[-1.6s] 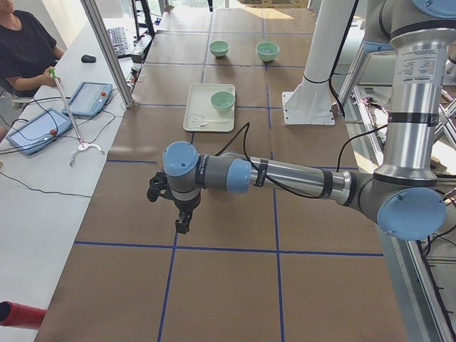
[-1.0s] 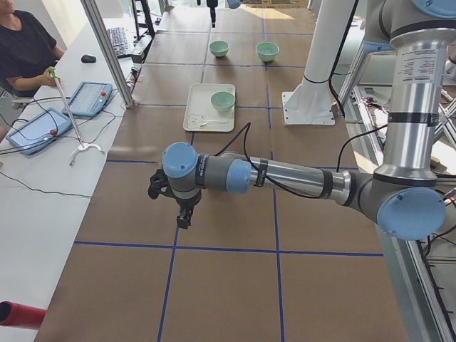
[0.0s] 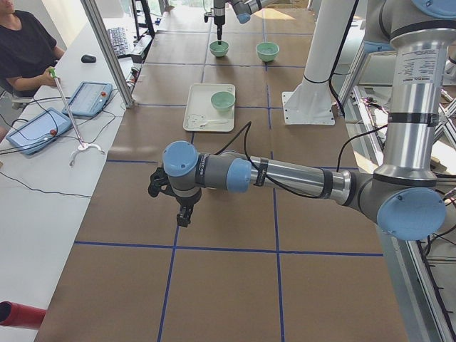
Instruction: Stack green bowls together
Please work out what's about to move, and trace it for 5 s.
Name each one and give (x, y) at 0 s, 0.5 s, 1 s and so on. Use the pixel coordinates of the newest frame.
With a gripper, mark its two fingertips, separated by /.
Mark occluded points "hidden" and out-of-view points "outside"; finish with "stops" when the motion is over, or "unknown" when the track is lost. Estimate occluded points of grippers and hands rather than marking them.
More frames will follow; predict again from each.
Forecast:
green bowl: (219, 49) (216, 51) (214, 53) (216, 69) (219, 87) (221, 91) (223, 95) (223, 98) stops
left gripper: (182, 227)/(185, 221) (182, 226)/(185, 221) (182, 226)/(185, 220) (180, 222)/(182, 217) (177, 219)/(180, 213) (177, 218)/(180, 212) (178, 219)/(180, 213) (178, 219)/(181, 214) (187, 210)/(189, 204) (197, 200)/(199, 193) (204, 197)/(206, 190)
right gripper: (219, 45)/(219, 41) (218, 47)/(218, 43) (216, 49)/(216, 46) (220, 65)/(220, 62) (224, 82)/(225, 80) (226, 86)/(227, 83) (226, 89)/(227, 85) (226, 90)/(227, 87) (220, 76)/(223, 72) (213, 58)/(219, 54) (212, 54)/(219, 51)

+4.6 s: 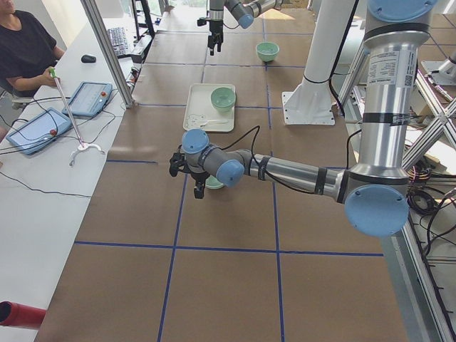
green bowl: (213, 179) (213, 179) (213, 179) (215, 148) (217, 118) (219, 92) (220, 94) (222, 96) stops
left gripper: (198, 198)/(200, 192) (205, 196)/(206, 189) (209, 193)/(210, 187) (213, 161)/(214, 155) (217, 128)/(218, 124) (221, 101)/(221, 96) (220, 103)/(220, 98) (219, 106)/(220, 100) (212, 115)/(213, 110) (190, 144)/(193, 139) (172, 186)/(175, 180)
right gripper: (212, 56)/(219, 52) (212, 54)/(219, 51) (212, 54)/(219, 51) (212, 49)/(218, 46) (212, 44)/(218, 41) (212, 40)/(217, 36) (212, 38)/(216, 34) (211, 36)/(216, 32) (210, 31)/(214, 28) (207, 22)/(209, 19) (208, 18)/(209, 16)

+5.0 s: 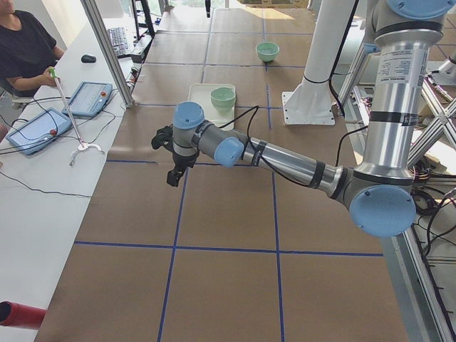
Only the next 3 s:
left gripper: (172, 186)/(175, 180) (172, 198)/(176, 192) (173, 209)/(176, 203) (174, 220)/(177, 213) (179, 220)/(182, 214) (182, 223)/(184, 217) (182, 227)/(185, 220)

